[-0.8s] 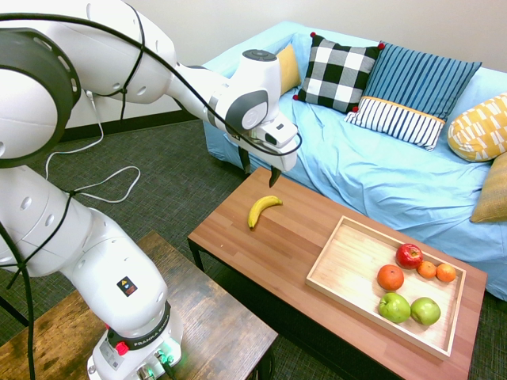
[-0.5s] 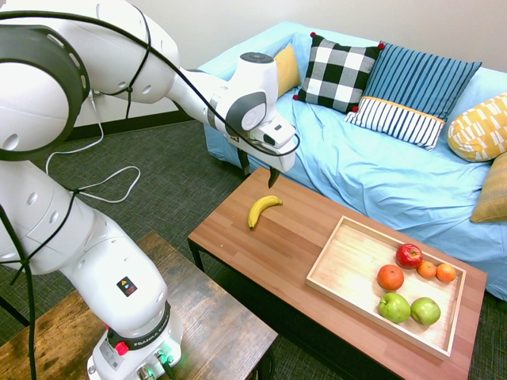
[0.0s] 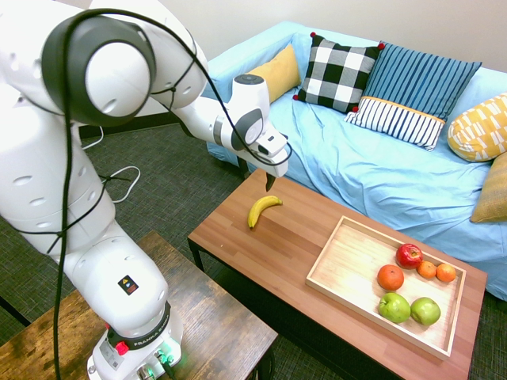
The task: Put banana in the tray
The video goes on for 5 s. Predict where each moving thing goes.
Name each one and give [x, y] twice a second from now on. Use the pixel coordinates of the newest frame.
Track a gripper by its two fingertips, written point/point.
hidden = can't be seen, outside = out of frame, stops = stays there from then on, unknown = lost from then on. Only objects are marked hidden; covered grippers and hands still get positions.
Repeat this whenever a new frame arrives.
yellow banana: [261, 208] [261, 208] [261, 208] [261, 208] [260, 209] [271, 201] [307, 209] [352, 228] [360, 248] [354, 258] [349, 260]
gripper: [269, 188]/[249, 176] [269, 197]/[252, 186] [268, 209]/[253, 198] [269, 213]/[254, 202] [267, 212]/[256, 204] [271, 203]/[265, 199] [311, 198]/[304, 194] [355, 226]/[348, 221] [363, 247]/[356, 241] [358, 257]/[351, 251] [350, 261]/[343, 256]

